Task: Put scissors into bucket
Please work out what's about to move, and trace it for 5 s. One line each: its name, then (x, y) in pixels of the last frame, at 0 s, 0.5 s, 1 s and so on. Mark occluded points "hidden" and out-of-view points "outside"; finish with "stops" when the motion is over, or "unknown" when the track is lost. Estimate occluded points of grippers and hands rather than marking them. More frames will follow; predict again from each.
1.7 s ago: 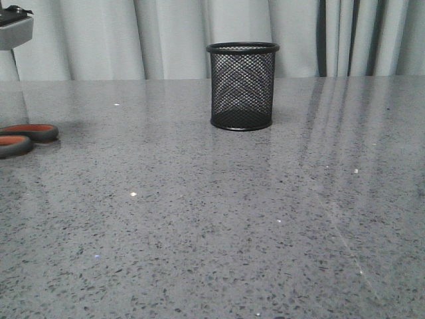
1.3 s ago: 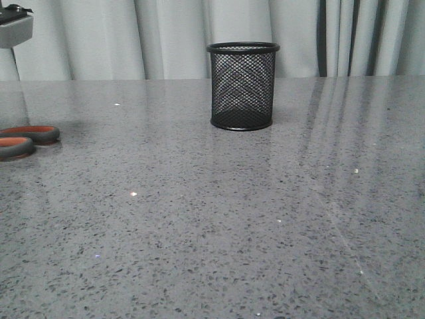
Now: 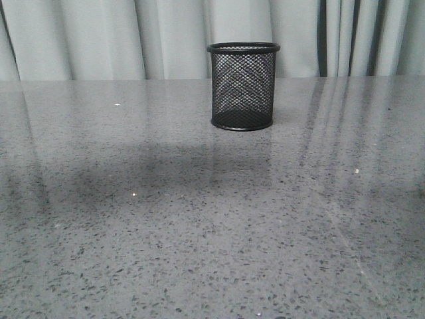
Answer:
grey and orange scissors: hidden hidden hidden hidden hidden hidden (251, 1) (265, 10) (270, 27) (263, 45) (265, 41)

